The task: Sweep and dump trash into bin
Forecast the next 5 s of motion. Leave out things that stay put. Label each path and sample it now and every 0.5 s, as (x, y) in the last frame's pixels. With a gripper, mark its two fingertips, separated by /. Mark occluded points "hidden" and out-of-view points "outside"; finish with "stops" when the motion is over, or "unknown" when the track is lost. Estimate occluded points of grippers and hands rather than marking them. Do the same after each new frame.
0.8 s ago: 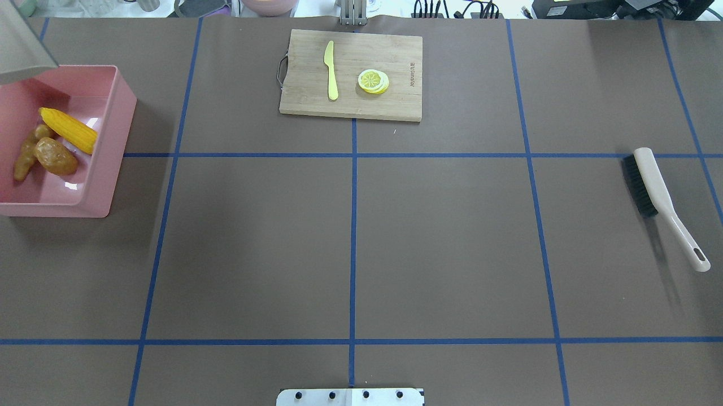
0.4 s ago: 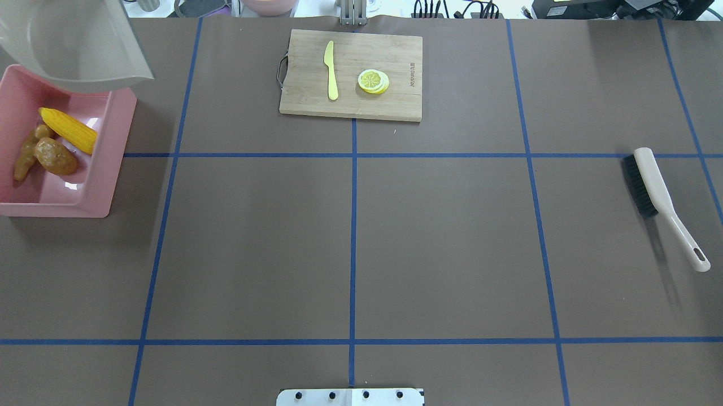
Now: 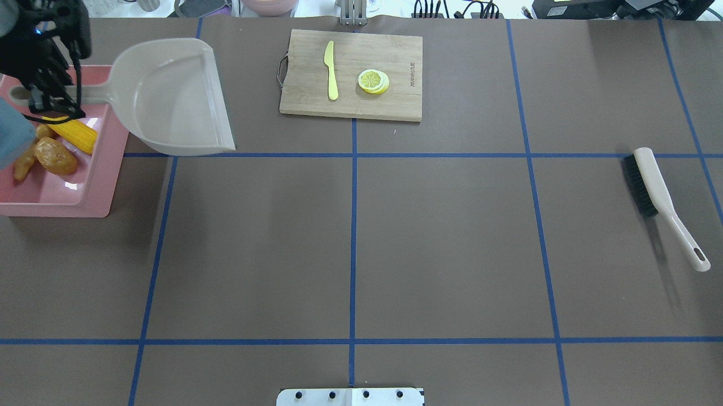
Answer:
white plastic dustpan: (162, 97) (212, 147) (235, 173) (239, 187) (240, 198) stops
robot's left gripper: (74, 100)/(75, 116) (146, 149)/(144, 164) (176, 168)/(172, 182) (184, 183)/(180, 197) (186, 189)/(182, 203) (180, 159)/(172, 197) (146, 105)/(156, 145) (72, 76)/(112, 100) outside/(24, 109) outside outside

